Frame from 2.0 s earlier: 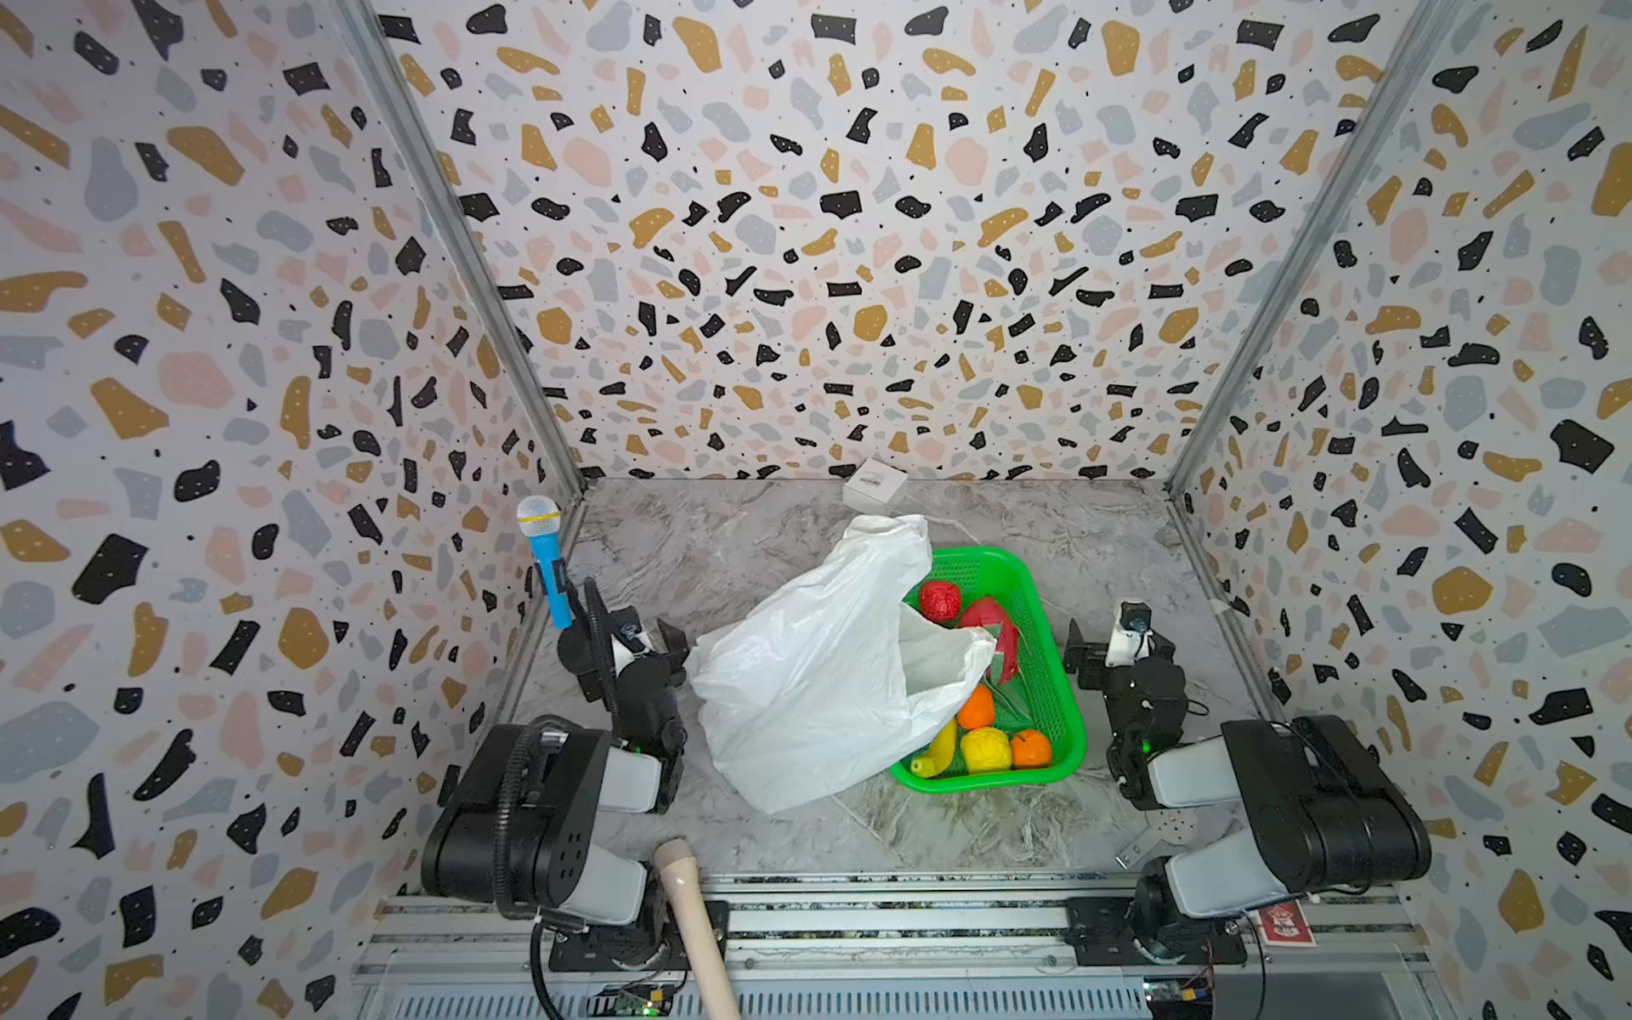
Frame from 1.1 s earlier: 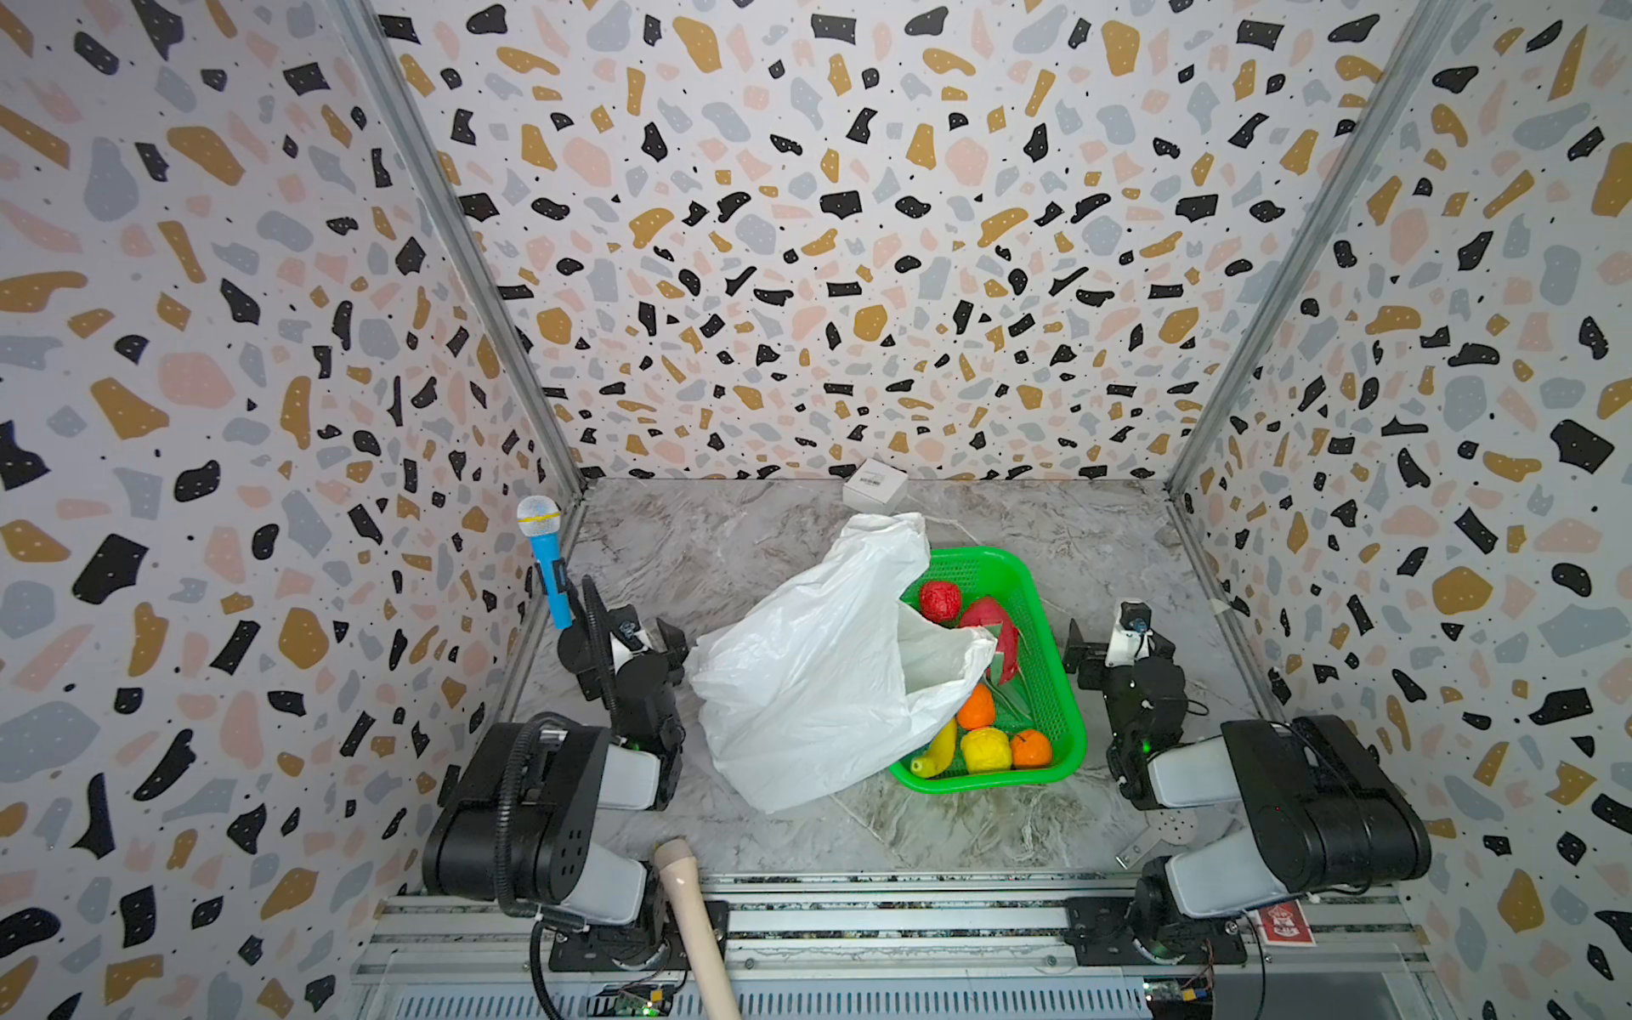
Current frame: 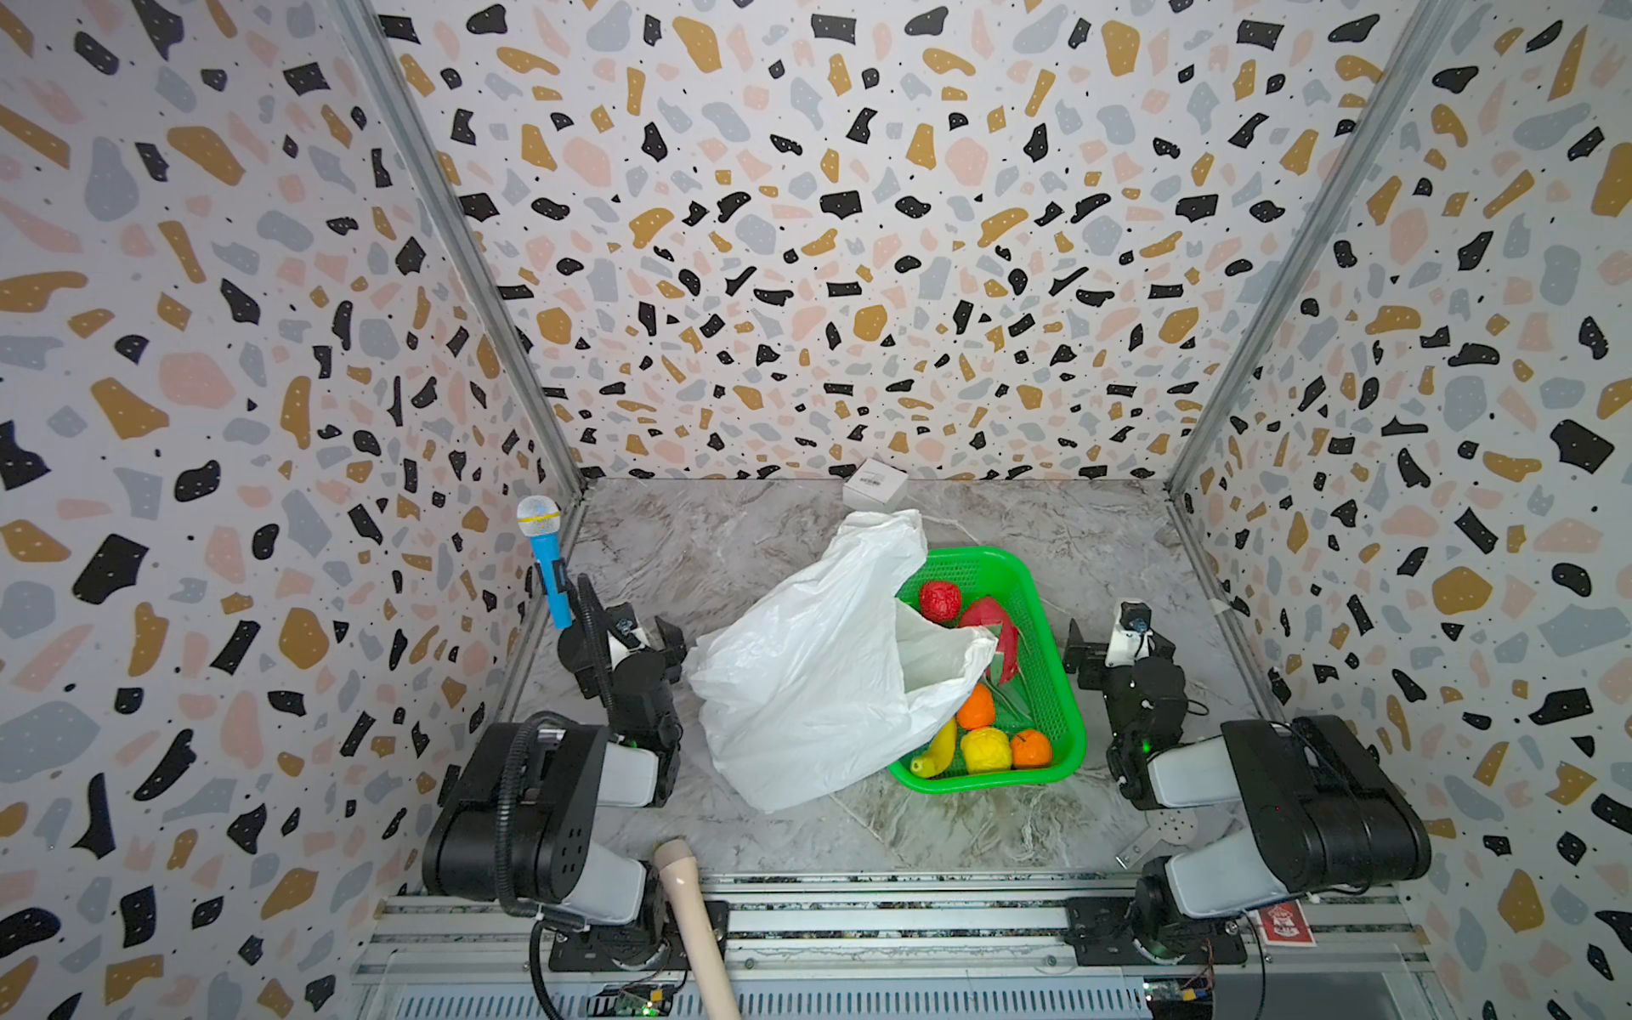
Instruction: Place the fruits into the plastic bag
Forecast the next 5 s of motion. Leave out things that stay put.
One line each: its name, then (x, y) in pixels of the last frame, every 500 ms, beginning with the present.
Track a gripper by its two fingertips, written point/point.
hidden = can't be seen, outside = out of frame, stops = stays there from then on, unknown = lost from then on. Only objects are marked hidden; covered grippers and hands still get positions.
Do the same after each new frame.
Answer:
white plastic bag: (826, 668) (829, 668) (819, 668) (816, 676) (811, 683) (801, 696) (836, 657) (834, 638) stops
robot's left gripper: (586, 637)/(651, 616) (590, 623)/(655, 605) (619, 552)/(687, 526) (841, 552)/(914, 560) (833, 605)/(895, 625) (859, 657)/(859, 657) (853, 575)/(853, 575) (811, 578)/(811, 578) stops
robot's right gripper: (1073, 622)/(1138, 626) (1075, 623)/(1126, 624) (1055, 551)/(1095, 567) (1014, 607)/(1060, 617) (1026, 613)/(1074, 622) (1035, 609)/(1083, 619) (1016, 590)/(1062, 596) (1004, 563)/(1048, 561) (906, 644)/(945, 622) (971, 646)/(1015, 639) (962, 708)/(1004, 701)

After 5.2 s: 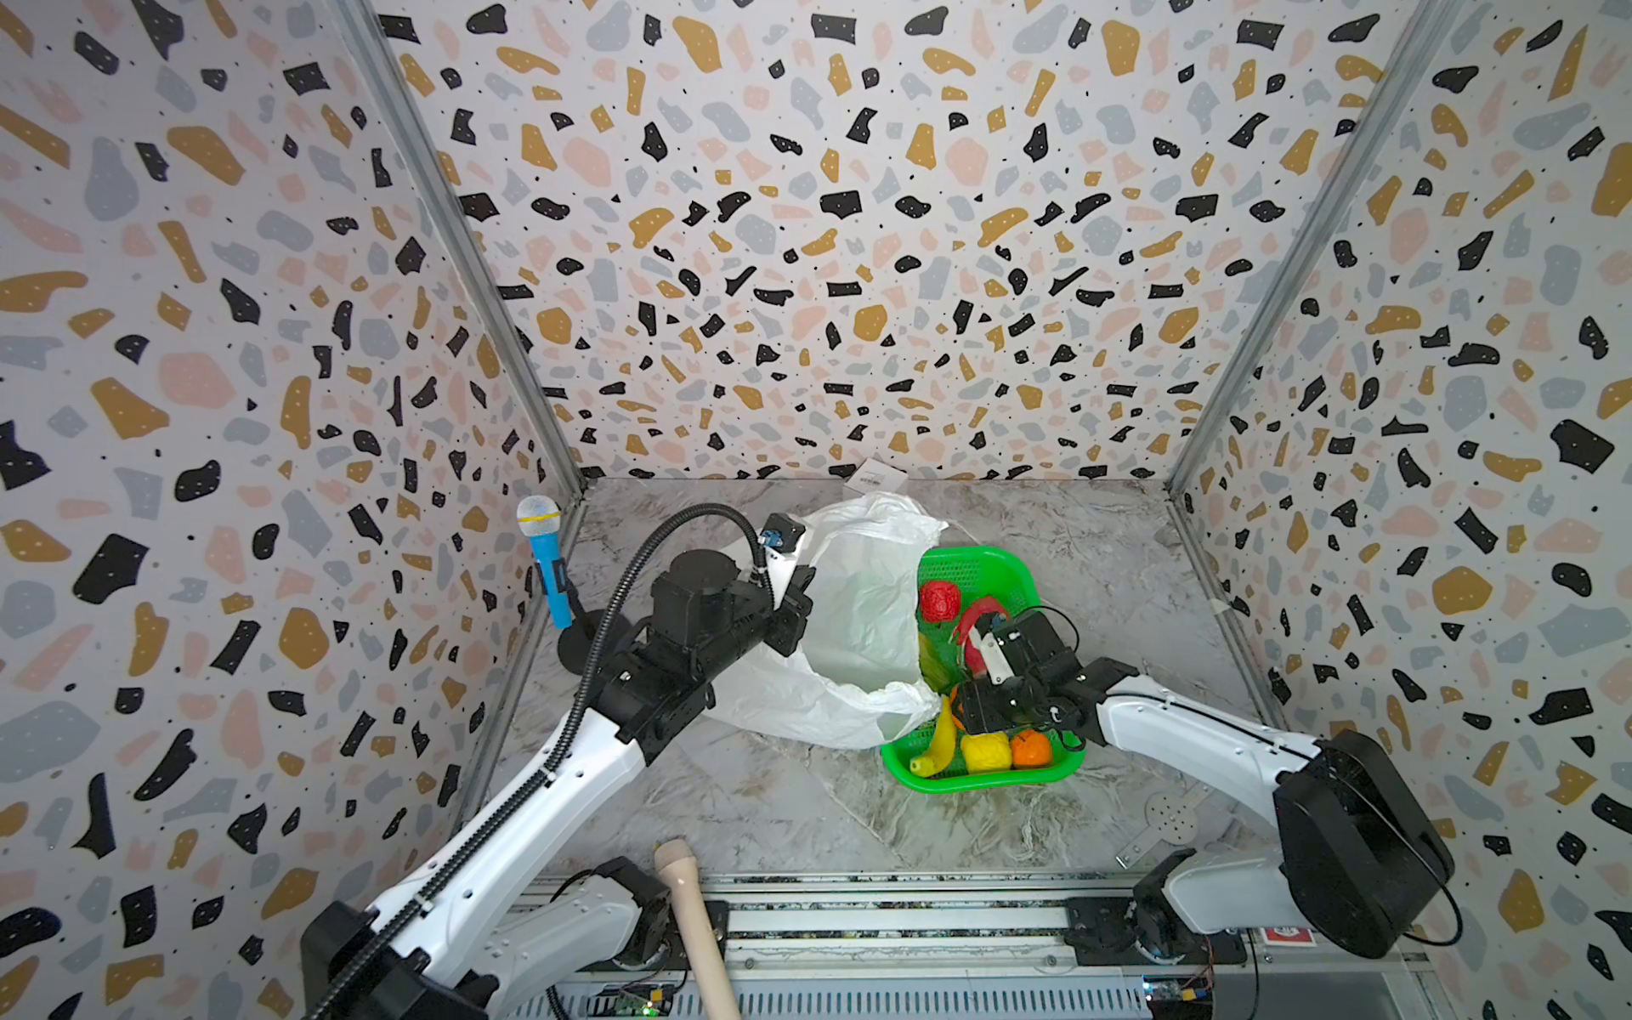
orange: (974, 706) (972, 699) (935, 638) (845, 631) (821, 676) hidden hidden hidden hidden (791, 686) (791, 686)
bumpy green fruit: hidden hidden hidden hidden hidden hidden hidden (923, 690) (920, 685) (920, 675) (884, 655)
robot's right gripper: (953, 710)/(994, 701) (958, 704)/(983, 698) (943, 636)/(970, 626) (809, 655)/(829, 637) (789, 686)/(818, 659) (817, 664)/(852, 629) (954, 650)/(1002, 644) (916, 702)/(960, 688) (893, 709)/(935, 692) (903, 700)/(935, 688) (899, 660)/(931, 642)

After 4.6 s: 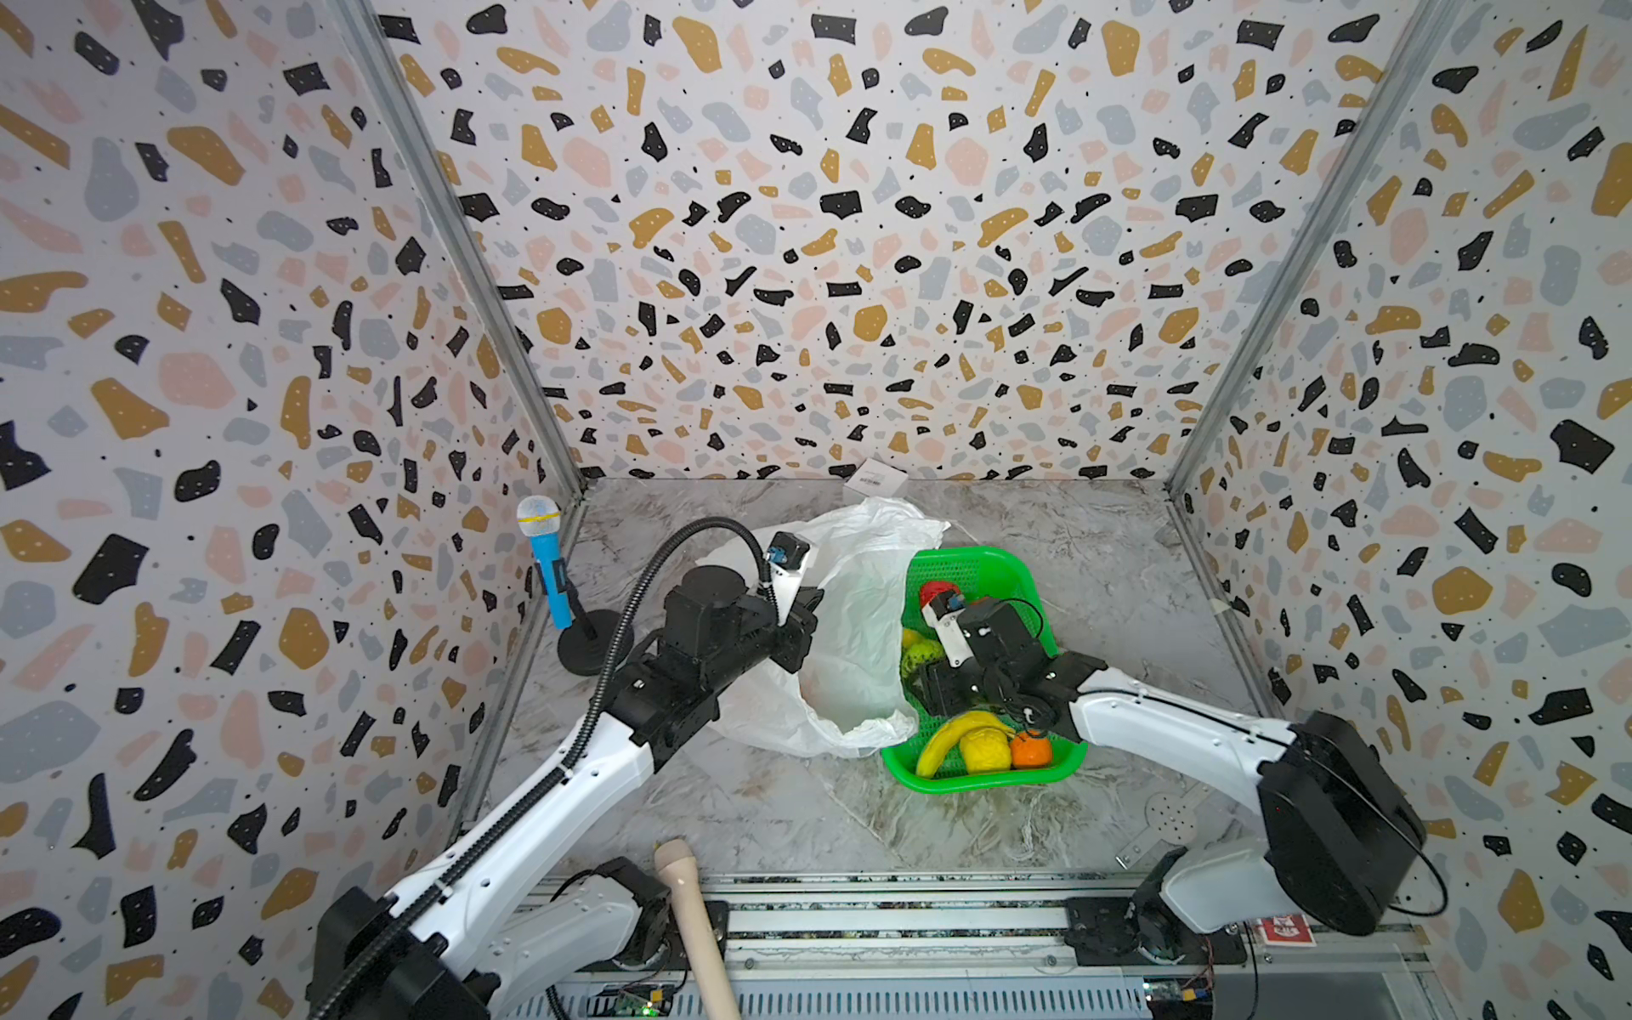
bumpy green fruit: (923, 668) (870, 650) (832, 647) (818, 650) stops
yellow-green mango: (913, 650) hidden hidden hidden hidden hidden (910, 655) (910, 647) (927, 646) (903, 634) (831, 622)
robot's right gripper: (908, 684)/(941, 672) (875, 669)/(905, 648) (807, 659)/(838, 635) (819, 656)/(862, 623) (940, 620)/(988, 609) (929, 633)/(969, 627) (888, 654)/(926, 640) (897, 679)/(927, 669) (916, 680)/(937, 674) (928, 690)/(947, 680) (821, 640)/(838, 630)

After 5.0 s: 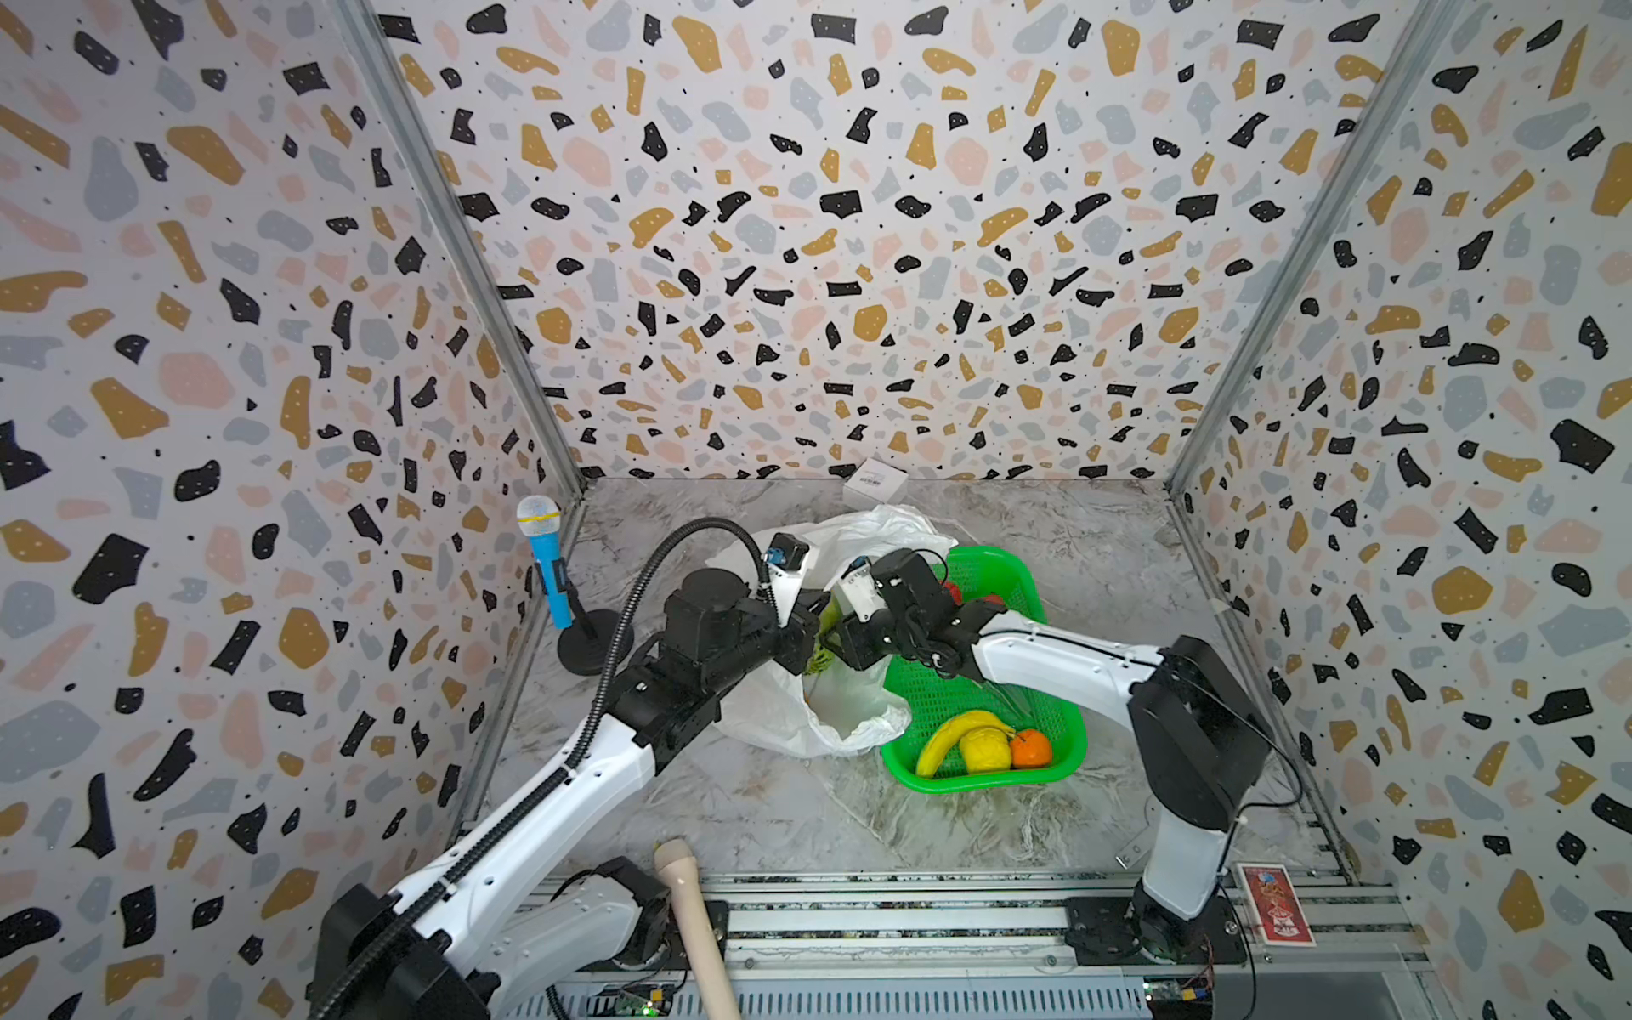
yellow lemon: (987, 750) (987, 750) (987, 750) (987, 750) (983, 748) (973, 705) (883, 655) (836, 675) (825, 690) stops
robot's right gripper: (821, 640)/(838, 630) (818, 634)/(858, 614) (925, 668)/(970, 653) (967, 753)/(1014, 737) (958, 763)/(1002, 747) (961, 726)/(995, 715) (870, 638)/(900, 623) (786, 678)/(817, 655) (801, 671)/(839, 642) (928, 649)/(978, 629) (998, 733)/(1055, 722)

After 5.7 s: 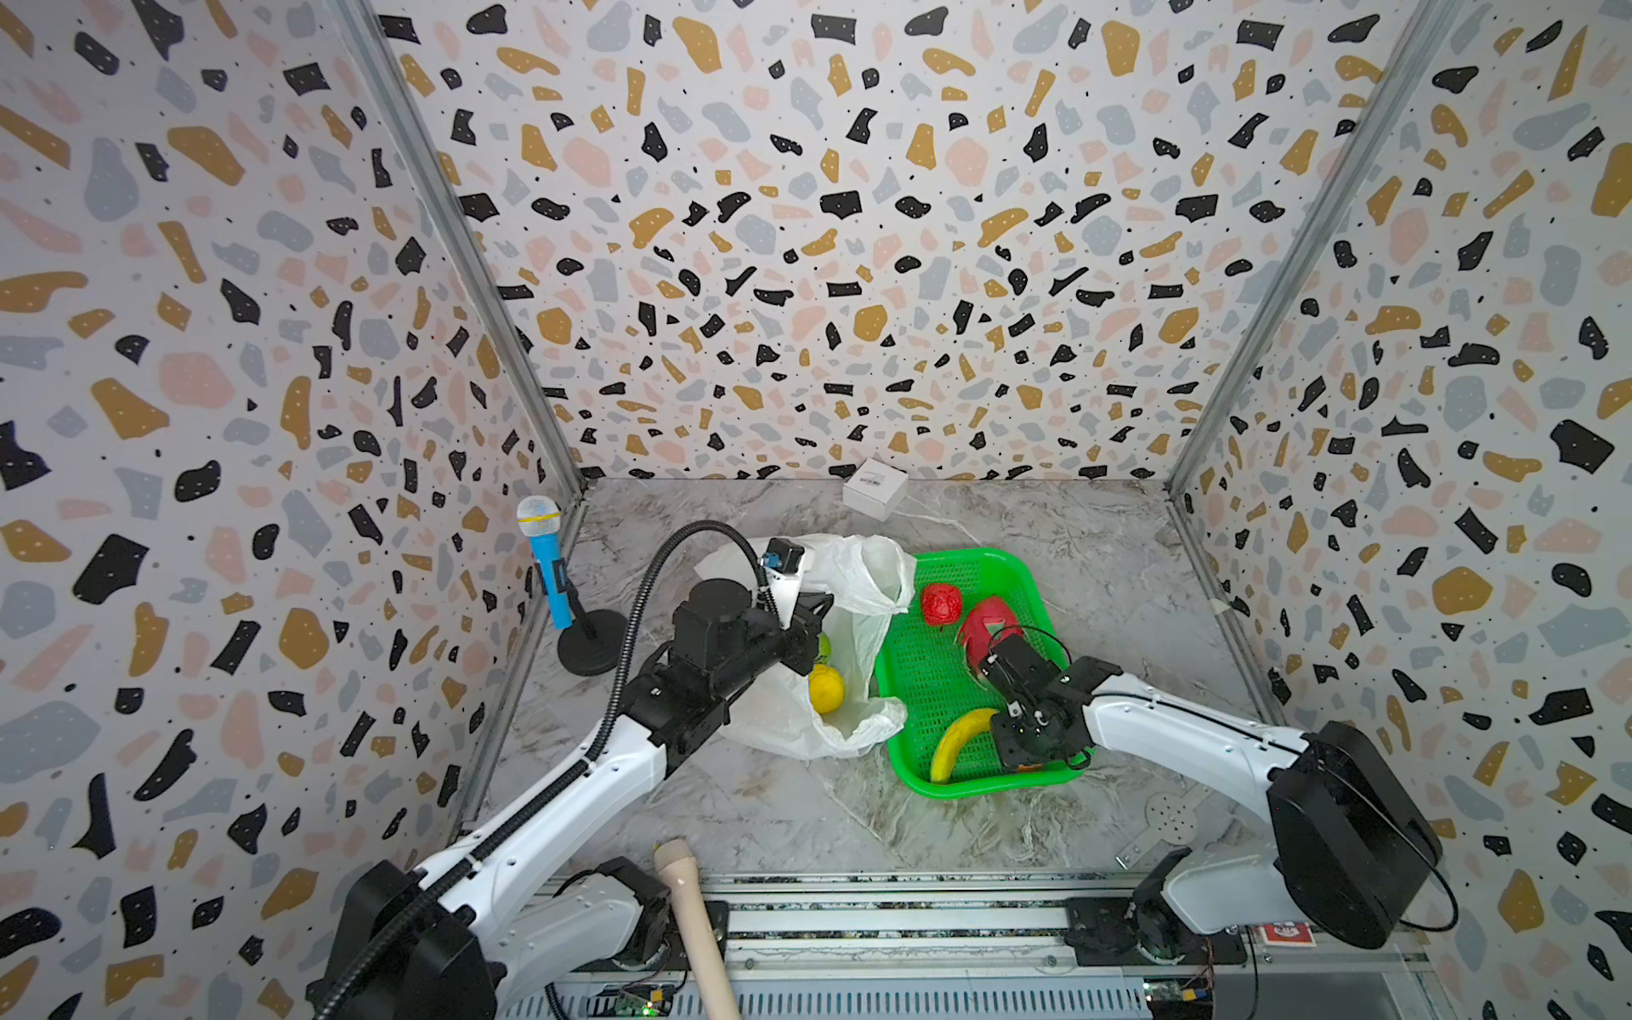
tangerine: (1025, 747) (937, 650) (843, 631) (818, 620) (814, 617) hidden hidden hidden hidden hidden hidden
yellow banana: (959, 737) (950, 730) (949, 729) (949, 729) (949, 729) (949, 729) (949, 729) (946, 727) (921, 640) (844, 635) hidden
robot's right gripper: (1004, 751)/(1039, 745) (932, 648)/(964, 638) (807, 648)/(832, 634) (807, 585)/(850, 575) (868, 619)/(911, 604) (927, 675)/(971, 663) (940, 681)/(967, 676) (953, 669)/(956, 669) (934, 578)/(937, 578) (856, 576)/(858, 576) (765, 597)/(767, 597)

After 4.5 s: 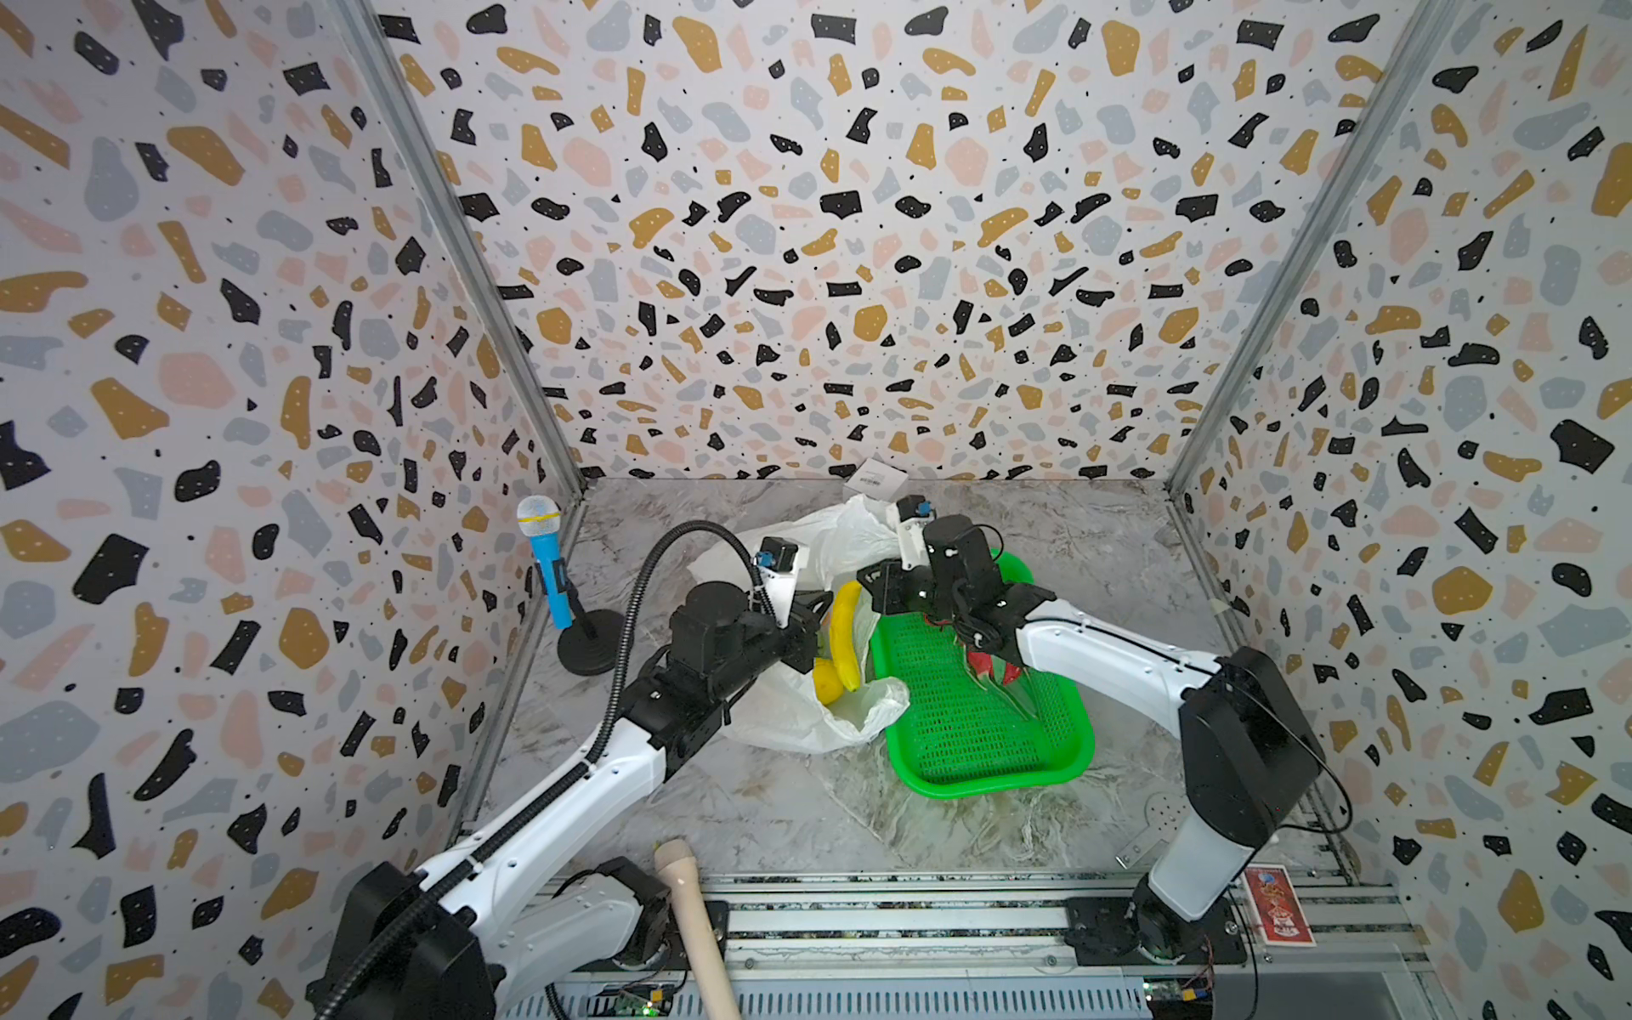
white plastic bag: (806, 627) (801, 630) (792, 632) (791, 631) (791, 630) (791, 630) (791, 630) (789, 631) (788, 632) (780, 653) (788, 648)
red apple: hidden (941, 604) (941, 604) (941, 604) (941, 604) (941, 604) (941, 607) (885, 631) (829, 655) hidden hidden
robot's left gripper: (832, 595)/(832, 595) (827, 588)/(827, 588) (816, 598)/(816, 598) (809, 600)/(809, 600) (797, 593)/(797, 593) (792, 594)/(792, 594) (791, 594)/(791, 594) (792, 595)/(792, 595) (794, 595)/(794, 595) (778, 597)/(778, 597) (776, 600)/(776, 600)
robot's right gripper: (856, 576)/(858, 576) (765, 597)/(767, 597) (762, 615)/(788, 611) (877, 593)/(907, 583) (933, 551)/(971, 553) (920, 590)/(963, 582) (920, 602)/(955, 592) (932, 598)/(967, 591) (827, 647)/(852, 630) (731, 697)/(752, 674) (782, 674)/(811, 642)

